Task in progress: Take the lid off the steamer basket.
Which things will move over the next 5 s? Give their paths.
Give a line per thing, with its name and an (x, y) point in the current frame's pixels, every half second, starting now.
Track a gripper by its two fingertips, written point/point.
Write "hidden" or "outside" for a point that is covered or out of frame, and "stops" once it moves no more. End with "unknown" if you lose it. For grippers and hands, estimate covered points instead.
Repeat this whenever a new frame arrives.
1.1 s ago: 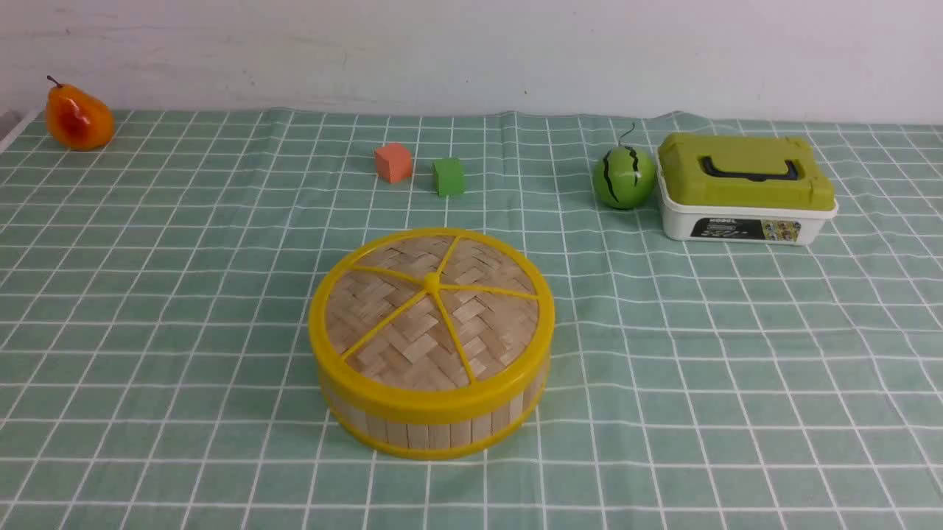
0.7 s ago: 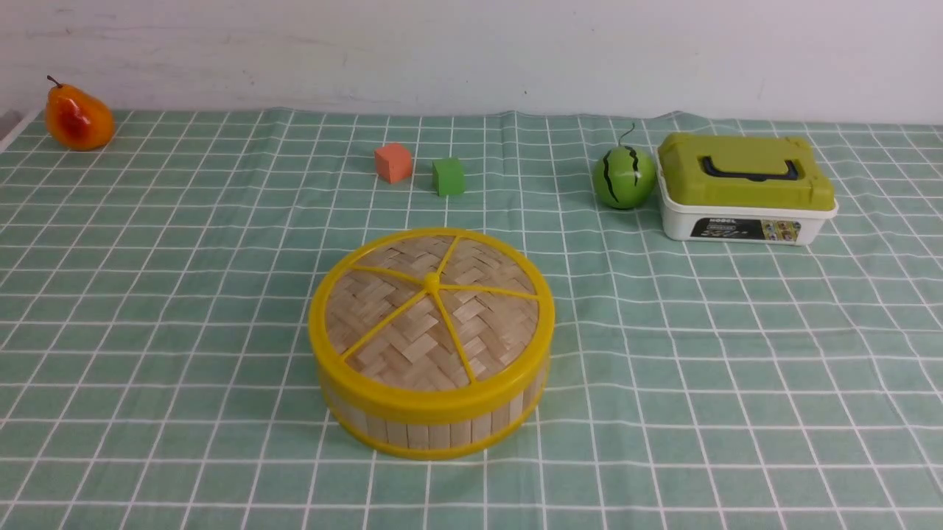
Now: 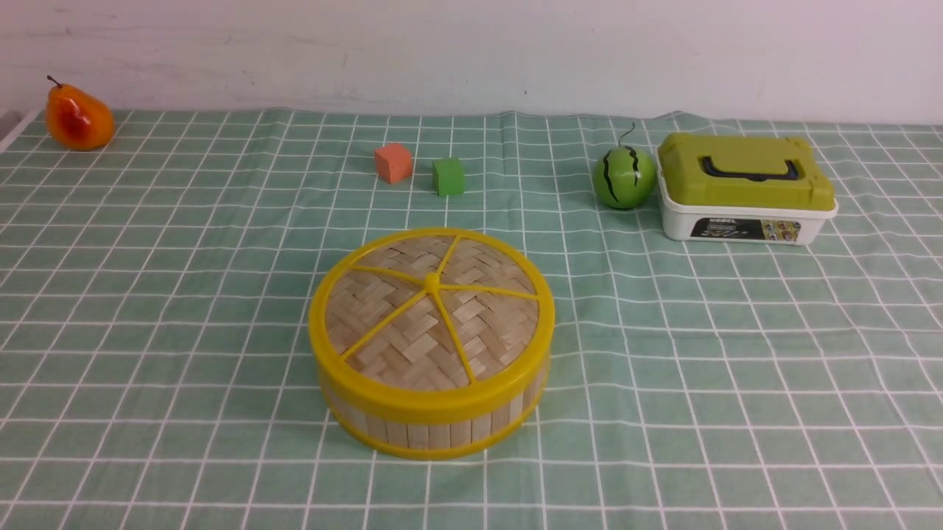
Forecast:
yellow-rimmed woven steamer lid: (432, 319) (432, 319) (432, 319) (432, 319) (432, 319) (432, 319) (432, 319) (427, 318) (420, 316) (264, 320) (134, 332)
robot's left gripper: outside outside outside/(79, 505) outside (294, 328)/(294, 328) (360, 288)/(361, 288) (412, 256)/(450, 255) (418, 284)/(457, 285) (428, 280)/(442, 281) (173, 119)/(192, 119) (154, 304)/(170, 303)

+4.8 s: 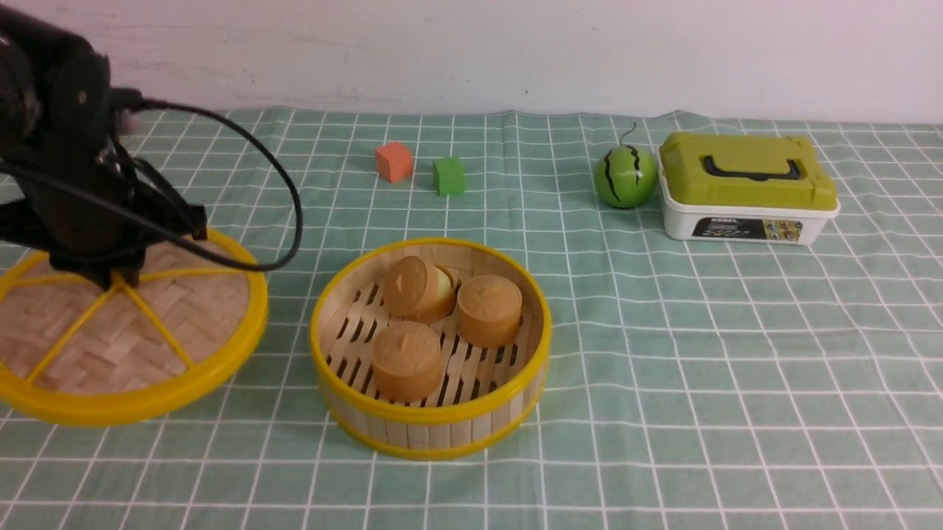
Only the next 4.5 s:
yellow-rimmed woven steamer lid: (124, 324) (154, 347) (184, 371) stops
robot's left gripper: (113, 262)/(130, 261) (176, 336)/(194, 335) (149, 226)/(184, 221) (44, 227)/(44, 227) (107, 428)/(107, 428) outside outside outside outside outside

